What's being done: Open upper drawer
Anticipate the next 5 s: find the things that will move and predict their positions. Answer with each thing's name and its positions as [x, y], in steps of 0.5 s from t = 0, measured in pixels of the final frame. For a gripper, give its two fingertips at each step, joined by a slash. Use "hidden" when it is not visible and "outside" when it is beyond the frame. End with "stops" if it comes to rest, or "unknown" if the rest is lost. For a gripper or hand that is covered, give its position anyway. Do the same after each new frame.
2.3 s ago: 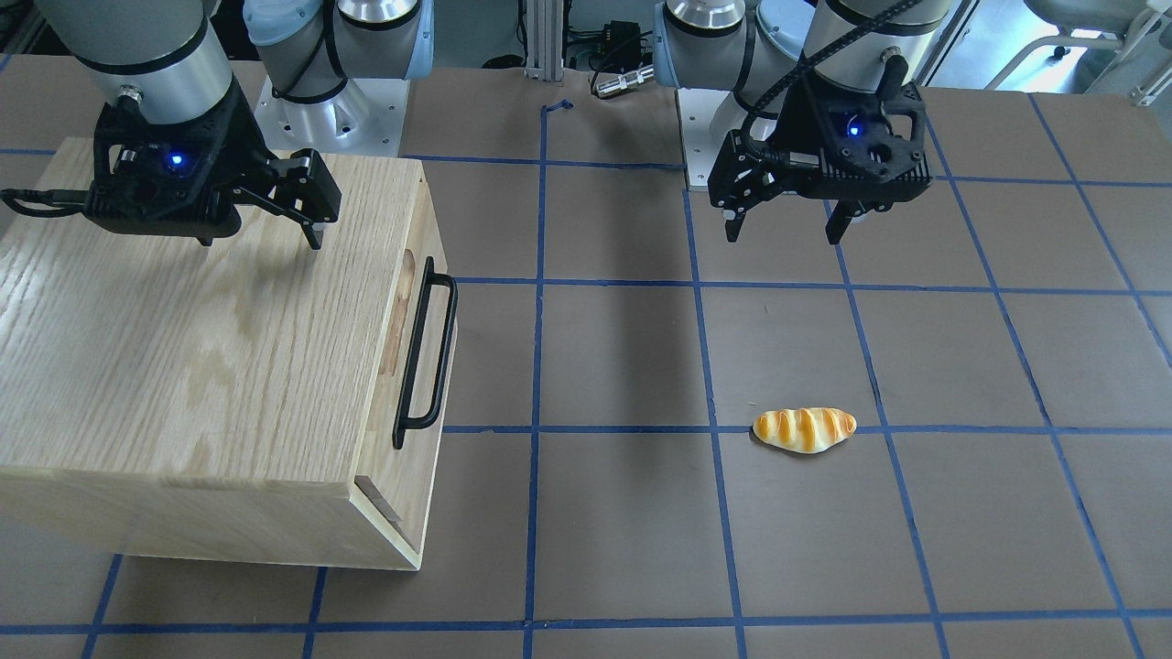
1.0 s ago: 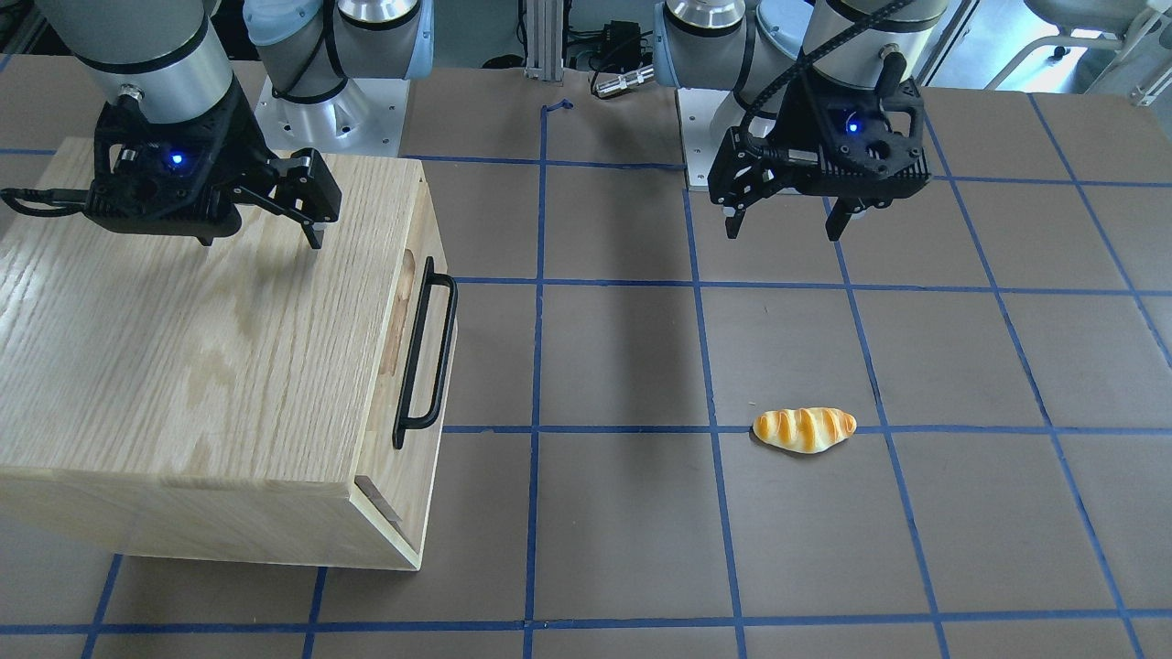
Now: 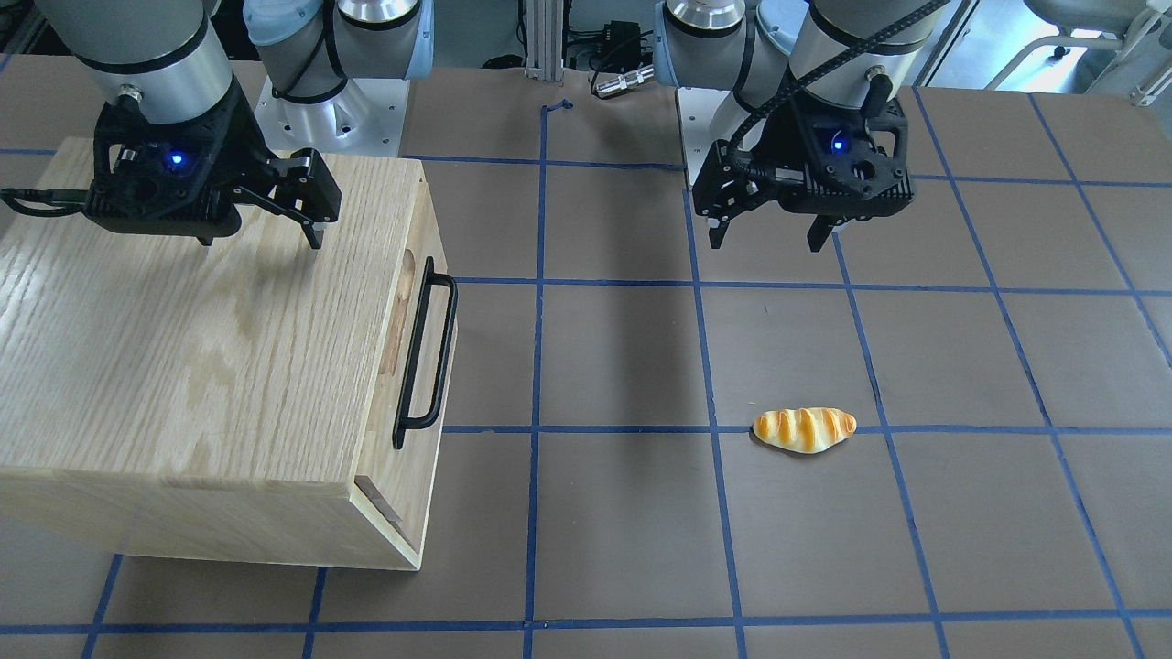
wooden upper drawer with black handle: [260, 344] [260, 344] [260, 344] [260, 344] [260, 344] [260, 344] [260, 344] [268, 344] [276, 344] [287, 345] [309, 346]
robot's left gripper: [756, 256]/[672, 253] [634, 286]/[549, 282] [560, 314]/[476, 307] [534, 325]/[451, 317] [520, 321]/[437, 312] [516, 328]/[434, 319] [513, 334]/[432, 324] [515, 341]/[434, 326] [537, 348]/[456, 331] [550, 353]/[468, 337] [564, 363]/[484, 349]

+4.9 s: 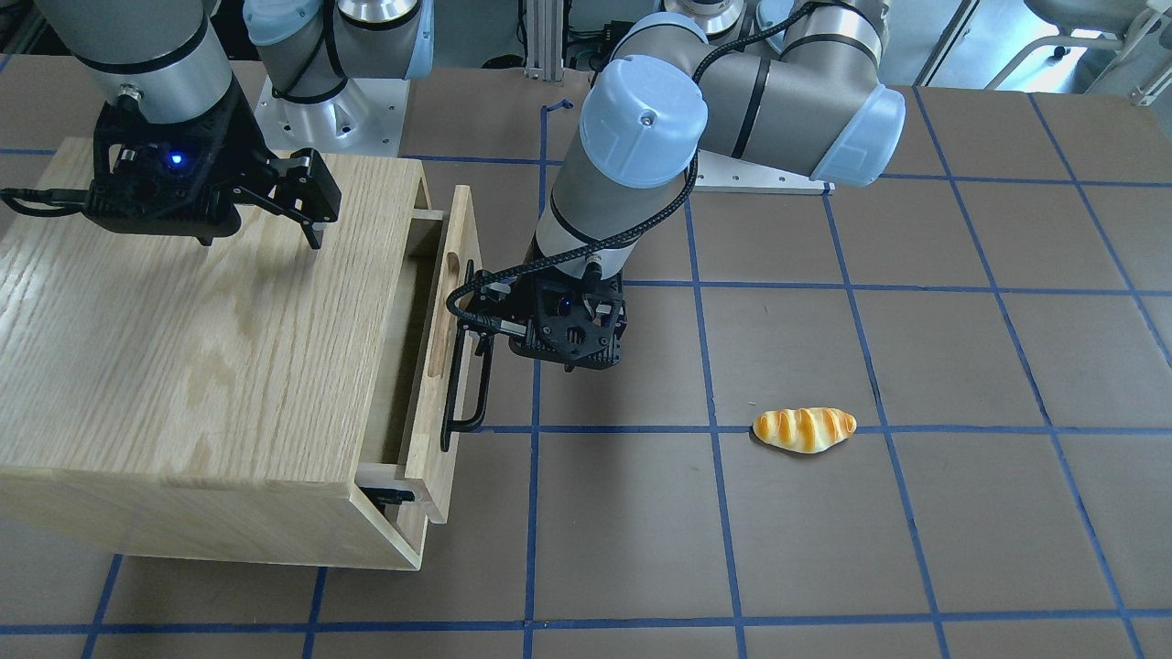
wooden upper drawer with black handle: [304, 346] [340, 348] [376, 350] [407, 351] [423, 349] [438, 346] stops
robot's left gripper: [563, 362]/[482, 348] [583, 368]/[503, 354] [633, 373]/[554, 363] [671, 370]/[592, 361] [688, 366]/[610, 358] [692, 351]/[613, 343] [705, 348]/[625, 340] [794, 325]/[713, 316] [900, 262]/[811, 257] [875, 244]/[785, 244] [869, 241]/[779, 240]

